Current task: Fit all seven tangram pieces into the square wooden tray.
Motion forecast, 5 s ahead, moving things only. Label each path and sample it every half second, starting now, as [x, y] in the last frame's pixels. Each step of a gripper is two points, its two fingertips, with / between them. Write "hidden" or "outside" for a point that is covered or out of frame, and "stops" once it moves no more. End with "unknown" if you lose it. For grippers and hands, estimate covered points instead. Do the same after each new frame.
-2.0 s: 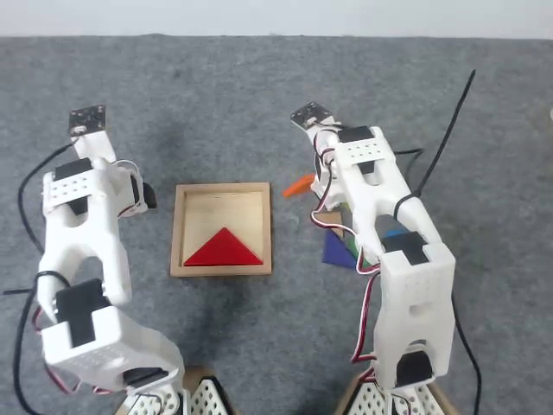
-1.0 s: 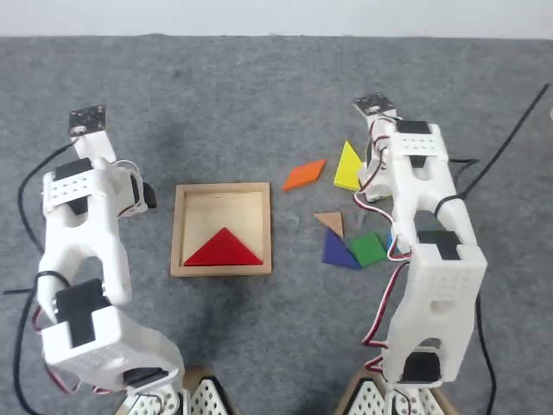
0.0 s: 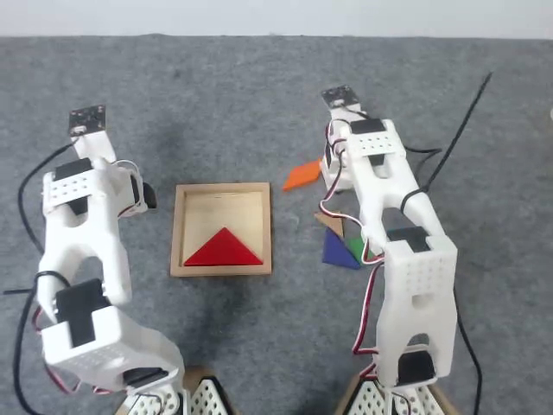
yellow triangle: hidden hidden hidden hidden [358, 172] [360, 173] hidden hidden hidden hidden [253, 225]
left gripper: [154, 206]/[147, 207] [154, 206]/[147, 207] [154, 206]/[147, 207] [154, 206]/[147, 207] [154, 206]/[147, 207] [154, 206]/[147, 207] [95, 206]/[89, 209] [59, 209]/[52, 212] [55, 216]/[48, 219] [51, 223]/[44, 226] [53, 224]/[46, 226]
right gripper: [344, 178]/[365, 174] [330, 174]/[358, 170] [329, 171]/[359, 172] [337, 170]/[362, 171] [346, 169]/[364, 170] [351, 169]/[365, 171] [320, 172]/[335, 169] [291, 180]/[305, 175] [263, 198]/[278, 193] [235, 216]/[250, 212] [233, 217]/[248, 214]

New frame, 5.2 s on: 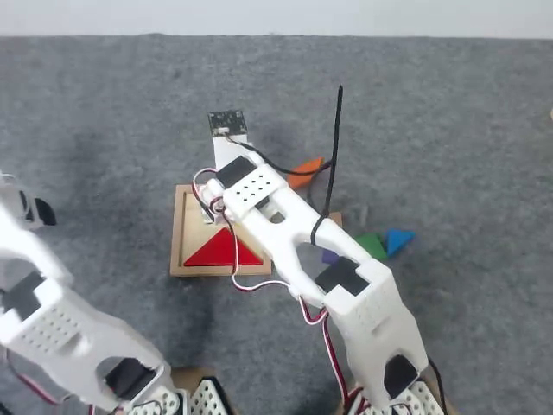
left gripper: [54, 223]/[47, 226] [54, 223]/[47, 226] [54, 223]/[47, 226] [54, 223]/[47, 226] [54, 223]/[47, 226] [54, 223]/[47, 226] [55, 222]/[48, 225] [58, 221]/[51, 224] [61, 220]/[54, 222] [106, 181]/[99, 183] [144, 228]/[137, 229]
right gripper: [235, 215]/[250, 214] [237, 214]/[251, 214] [237, 215]/[251, 214] [233, 219]/[247, 218] [221, 228]/[238, 226] [218, 228]/[238, 224] [221, 221]/[242, 216] [232, 214]/[253, 210] [243, 207]/[264, 204] [299, 162]/[319, 163] [373, 208]/[393, 208]

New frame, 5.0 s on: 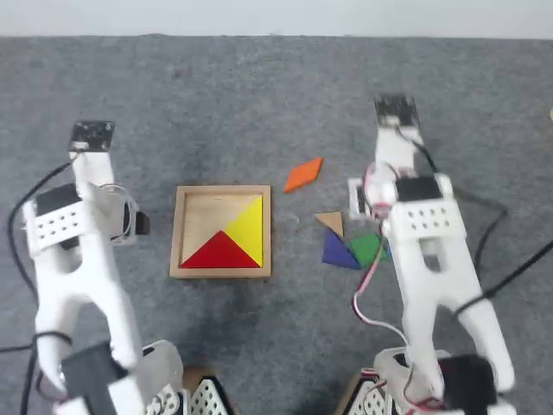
yellow triangle: [249, 231] [249, 231] [249, 231] [250, 230] [260, 227] [273, 222] stops
square wooden tray: [221, 232] [221, 232] [222, 231] [222, 231] [232, 229] [246, 227] stops
red triangle: [220, 254] [220, 254] [221, 254] [222, 254] [234, 252] [250, 248] stops
left gripper: [147, 232]/[140, 233] [172, 266]/[165, 266] [169, 263]/[163, 263] [167, 259]/[160, 259] [178, 256]/[172, 256] [188, 249]/[181, 250] [160, 230]/[153, 231] stops
right gripper: [378, 212]/[398, 211] [378, 245]/[398, 244] [378, 245]/[398, 244] [378, 245]/[398, 245] [378, 246]/[398, 245] [378, 246]/[398, 244] [367, 235]/[387, 234] [322, 190]/[342, 195] [310, 181]/[330, 187] [301, 174]/[320, 180] [304, 175]/[323, 180]

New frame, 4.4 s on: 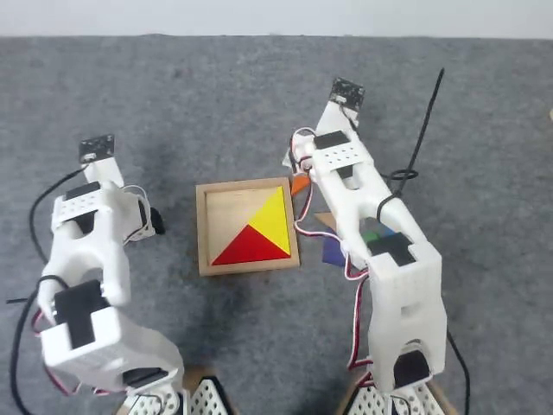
orange parallelogram: [307, 174] [307, 176] [308, 179] [309, 181] [310, 182] [310, 183] [310, 183] [312, 183] [321, 182] [327, 181] [314, 185]
right gripper: [301, 174]/[320, 181] [304, 174]/[323, 180] [307, 175]/[326, 179] [309, 175]/[328, 177] [310, 173]/[329, 175] [311, 171]/[329, 173] [310, 171]/[329, 172] [312, 171]/[331, 171] [324, 174]/[343, 175] [336, 177]/[355, 178] [311, 169]/[330, 168]

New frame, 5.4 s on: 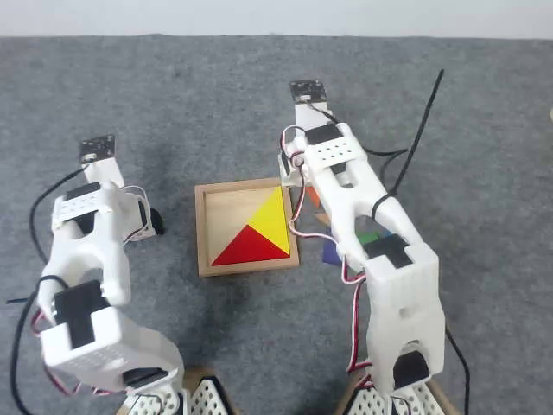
orange parallelogram: [314, 185] [331, 179] [331, 176] [331, 176] [332, 176] [341, 175] [344, 171] [315, 193] [286, 210] [275, 210] hidden
right gripper: [302, 184]/[322, 182] [333, 178]/[353, 178] [331, 176]/[350, 177] [315, 176]/[336, 175] [316, 172]/[338, 176] [331, 171]/[348, 178] [339, 169]/[353, 170] [311, 190]/[324, 186] [281, 206]/[294, 201] [263, 208]/[276, 203] [245, 212]/[258, 207]

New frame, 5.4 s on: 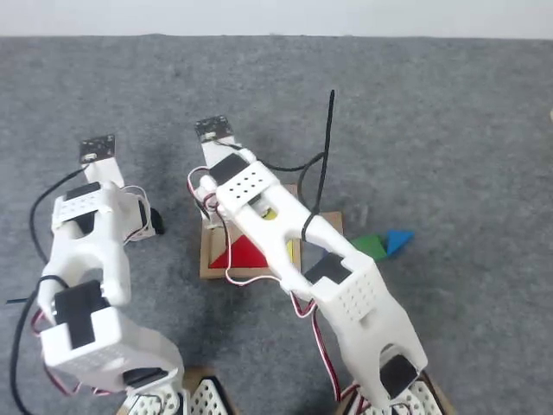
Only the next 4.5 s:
orange parallelogram: hidden hidden hidden [239, 207] [239, 207] [240, 209] [247, 210] [257, 209] [255, 207] [250, 206]
left gripper: [162, 232]/[156, 233] [162, 232]/[156, 233] [162, 232]/[156, 233] [171, 195]/[164, 194] [245, 195]/[238, 193] [252, 205]/[245, 204] [263, 211]/[256, 209] [277, 210]/[270, 207] [275, 209]/[268, 205] [259, 203]/[252, 200]
right gripper: [231, 214]/[245, 210] [226, 211]/[242, 206] [215, 218]/[235, 211] [312, 149]/[332, 146] [392, 196]/[412, 195] [397, 233]/[416, 232] [399, 255]/[419, 253] stops

